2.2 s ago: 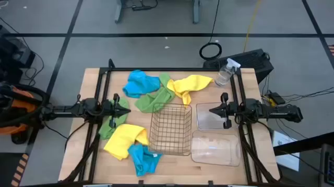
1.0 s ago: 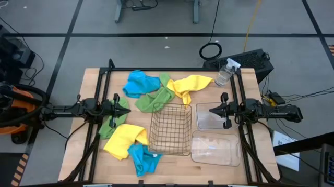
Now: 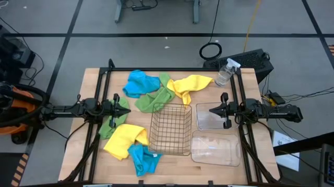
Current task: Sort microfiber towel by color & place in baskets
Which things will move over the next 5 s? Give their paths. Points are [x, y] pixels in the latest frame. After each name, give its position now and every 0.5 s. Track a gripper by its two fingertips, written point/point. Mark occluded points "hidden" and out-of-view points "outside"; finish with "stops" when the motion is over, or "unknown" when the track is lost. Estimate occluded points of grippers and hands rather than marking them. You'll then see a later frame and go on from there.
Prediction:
robot's left gripper: [131, 111]/[131, 112] [131, 111]/[131, 112] [127, 104]/[127, 105] [124, 95]/[124, 95] [132, 90]/[132, 90] [134, 92]/[134, 93] [131, 93]/[133, 98] [127, 99]/[129, 103] [121, 108]/[124, 112] [122, 107]/[128, 116] [122, 113]/[127, 120]
robot's right gripper: [209, 110]/[209, 110] [209, 110]/[209, 110] [209, 107]/[209, 107] [215, 101]/[215, 101] [217, 89]/[217, 89] [205, 95]/[205, 95] [203, 96]/[203, 96] [201, 100]/[202, 95] [196, 103]/[197, 97] [197, 104]/[198, 97] [198, 107]/[200, 100]

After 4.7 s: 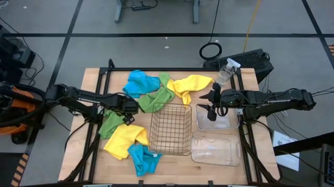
green towel: [114, 119] [113, 120] [114, 120] [124, 113] [140, 106] [147, 110] [152, 114] [165, 120] [177, 127] [184, 134] [182, 138]
robot's left gripper: [122, 109]/[127, 117] [122, 114]/[127, 120] [125, 117]/[126, 118] [131, 104]/[131, 104] [137, 99]/[137, 99] [145, 106]/[145, 106] [153, 118]/[153, 118] [152, 119]/[151, 124] [158, 122]/[156, 134] [172, 129]/[170, 142] [174, 134]/[172, 147]
robot's right gripper: [198, 105]/[199, 98] [198, 107]/[199, 101] [198, 107]/[199, 101] [193, 108]/[194, 102] [173, 117]/[174, 109] [152, 115]/[156, 106] [149, 117]/[153, 106] [159, 118]/[159, 117] [183, 122]/[183, 122] [188, 131]/[188, 131] [184, 133]/[184, 133]

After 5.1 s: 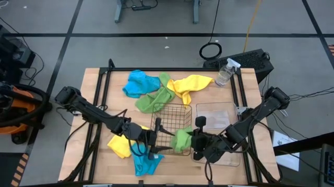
green towel: [182, 139] [180, 137] [179, 136] [178, 131] [178, 126] [179, 124] [180, 123] [176, 122] [175, 133] stops
robot's left gripper: [175, 137]/[172, 149] [176, 139]/[173, 151] [168, 141]/[167, 154] [176, 130]/[177, 142] [177, 127]/[177, 128] [175, 117]/[175, 117] [178, 119]/[178, 119] [179, 127]/[179, 128] [179, 127]/[179, 127] [179, 132]/[179, 132] [179, 127]/[178, 131]
robot's right gripper: [183, 134]/[183, 133] [179, 132]/[179, 132] [179, 131]/[179, 130] [177, 126]/[178, 125] [178, 124]/[179, 120] [189, 126]/[190, 118] [184, 124]/[184, 123] [178, 120]/[178, 119] [174, 130]/[175, 124] [171, 136]/[172, 125] [171, 131]/[171, 130]

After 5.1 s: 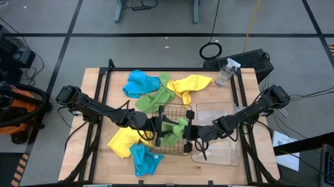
green towel: [173, 132] [176, 129] [177, 128] [176, 125] [175, 122] [171, 126] [171, 133] [173, 138] [174, 143] stops
robot's left gripper: [178, 124]/[178, 131] [172, 123]/[172, 135] [174, 129]/[174, 131] [170, 125]/[170, 126] [172, 122]/[172, 122] [171, 133]/[171, 133] [169, 134]/[168, 140] [161, 130]/[161, 144] [171, 139]/[170, 153] [176, 142]/[174, 152] [176, 146]/[175, 148]
robot's right gripper: [172, 129]/[172, 129] [174, 126]/[174, 126] [174, 127]/[174, 126] [189, 130]/[191, 122] [183, 147]/[187, 136] [169, 136]/[176, 123] [172, 132]/[173, 131] [179, 143]/[179, 143] [177, 144]/[177, 144] [177, 143]/[177, 143] [178, 148]/[179, 142]

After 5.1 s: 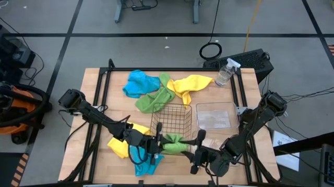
green towel: [174, 144] [178, 125] [180, 112] [179, 112] [181, 114] [185, 114] [200, 111] [212, 109] [212, 111] [209, 114] [207, 116]
robot's left gripper: [175, 145]/[175, 147] [179, 122]/[179, 123] [181, 106]/[181, 107] [181, 112]/[181, 113] [181, 113]/[180, 115] [181, 107]/[179, 117] [175, 103]/[174, 112] [173, 105]/[172, 114] [174, 106]/[173, 116] stops
robot's right gripper: [179, 149]/[181, 142] [191, 139]/[195, 131] [191, 117]/[195, 107] [184, 112]/[187, 101] [181, 112]/[181, 110] [186, 112]/[186, 111] [207, 106]/[207, 106] [219, 104]/[220, 103] [217, 107]/[217, 106] [214, 110]/[214, 110] [210, 114]/[210, 113]

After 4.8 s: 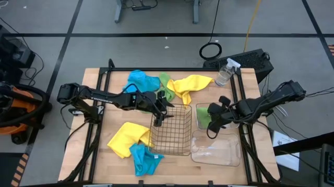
robot's left gripper: [174, 107]/[173, 116] [174, 109]/[173, 119] [174, 110]/[173, 119] [174, 110]/[173, 119] [175, 111]/[173, 121] [174, 112]/[173, 121] [174, 112]/[173, 122] [172, 108]/[171, 117] [161, 88]/[162, 97] [153, 90]/[153, 98] [153, 100]/[153, 106]
robot's right gripper: [209, 114]/[209, 113] [210, 114]/[210, 113] [209, 114]/[210, 111] [211, 114]/[214, 108] [213, 116]/[214, 113] [211, 114]/[211, 114] [215, 113]/[215, 113] [213, 114]/[213, 114] [211, 116]/[211, 116] [211, 119]/[211, 119] [211, 121]/[211, 121]

